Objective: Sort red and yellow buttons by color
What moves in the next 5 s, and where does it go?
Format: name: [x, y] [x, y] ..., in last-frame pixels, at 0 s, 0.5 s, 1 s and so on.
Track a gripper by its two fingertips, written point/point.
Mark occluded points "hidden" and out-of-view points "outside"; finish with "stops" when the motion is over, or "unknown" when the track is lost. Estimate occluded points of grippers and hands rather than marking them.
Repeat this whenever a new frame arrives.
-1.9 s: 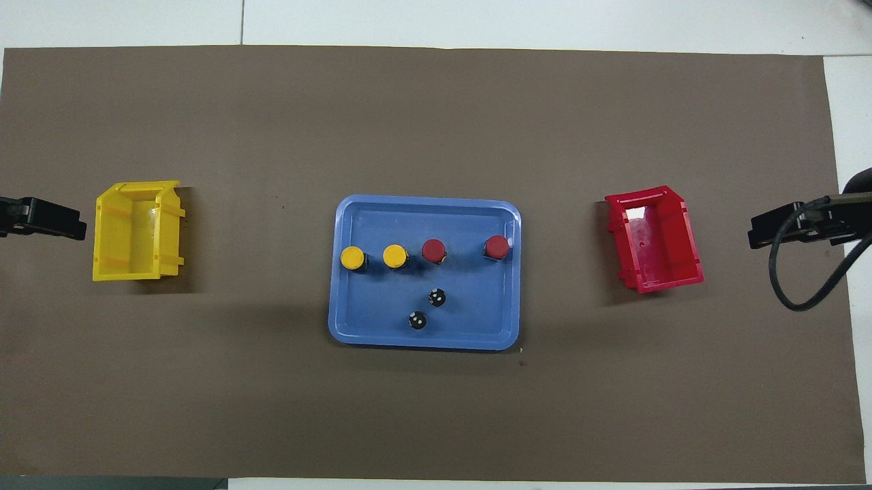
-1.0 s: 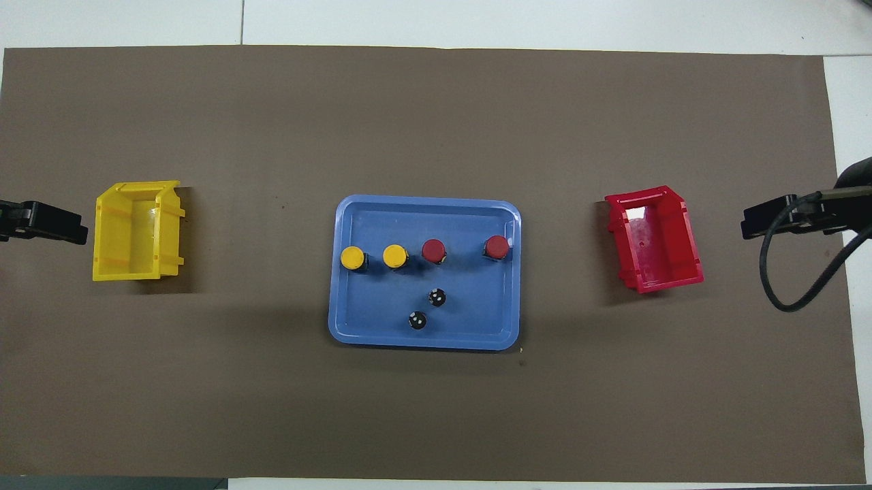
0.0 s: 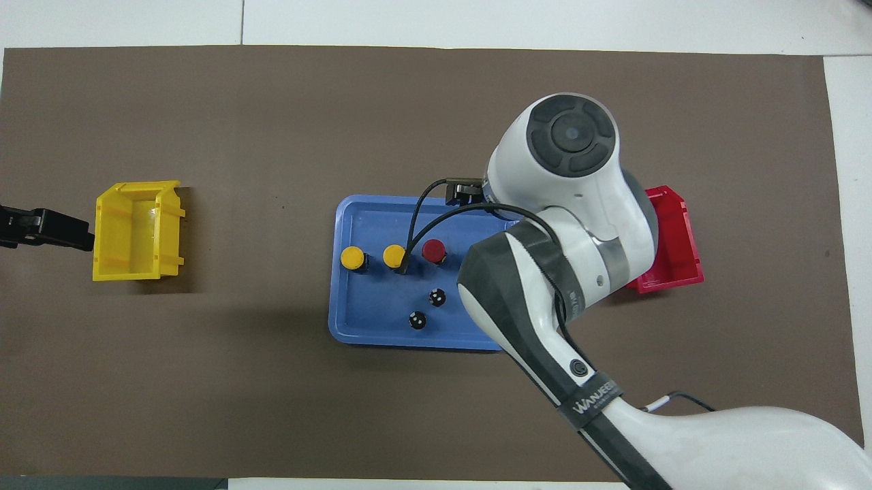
red button: hidden hidden hidden [545, 216] hidden hidden hidden hidden [664, 255] stops
yellow button: [353, 259] [353, 259] [353, 259] [353, 259] [353, 259] [353, 259] [353, 259] [349, 257] [311, 242] [113, 210] [119, 221]
robot's left gripper: [85, 242]/[14, 240] [87, 239]/[16, 237] [90, 240]/[20, 239] [92, 231]/[21, 229] [282, 221]/[220, 227] [354, 238]/[310, 243] [368, 253]/[326, 255] [362, 254]/[336, 257] [332, 234]/[307, 238] [118, 202]/[91, 204] [101, 216]/[76, 217]
robot's right gripper: [518, 218]/[464, 214] [522, 240]/[472, 238] [513, 246]/[483, 245] [558, 212]/[532, 212] [716, 218]/[690, 222] [698, 235]/[675, 239] [676, 248]/[654, 252] [683, 248]/[655, 253] [698, 209]/[656, 214] [521, 219]/[477, 215] [458, 242]/[417, 239]

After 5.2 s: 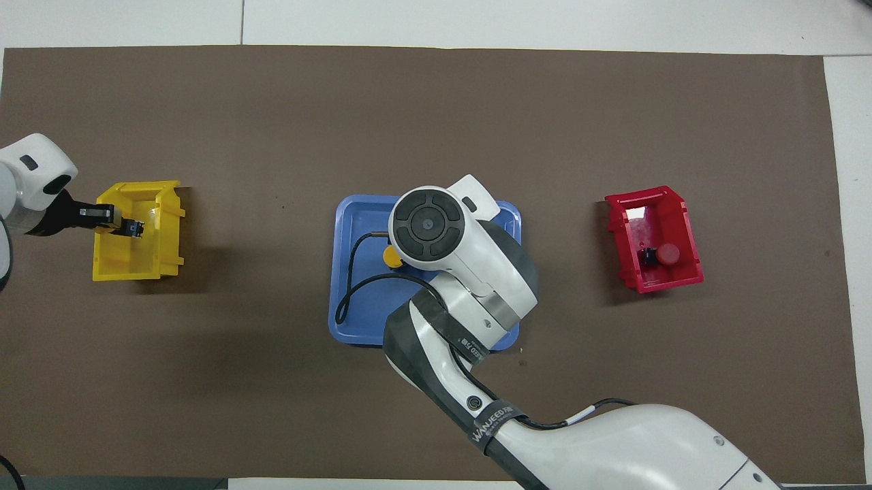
yellow button: [121, 225] [131, 245] [132, 245] [132, 245] [132, 245] hidden hidden [132, 245] stops
red button: hidden hidden hidden [613, 199] hidden hidden [649, 223] stops
yellow button: [395, 256] [395, 256] [395, 256] [395, 256] [395, 256] hidden hidden [105, 189] [112, 192] [123, 199] [129, 205]
robot's left gripper: [115, 221]/[91, 221] [137, 242]/[115, 242] [135, 237]/[93, 237] [266, 216]/[207, 220] [410, 248]/[360, 252] [416, 254]/[380, 257] [398, 246]/[380, 249] [202, 193]/[179, 195] [94, 189]/[73, 188] [134, 197]/[116, 196] [149, 205]/[118, 202]
robot's right gripper: [460, 243]/[420, 240] [452, 253]/[421, 251] [498, 215]/[474, 214] [687, 190]/[661, 193] [675, 206]/[652, 210] [670, 218]/[648, 223] [668, 222]/[641, 228] [730, 209]/[680, 218] [842, 232]/[767, 241] [868, 225]/[791, 232] [868, 224]/[790, 231]

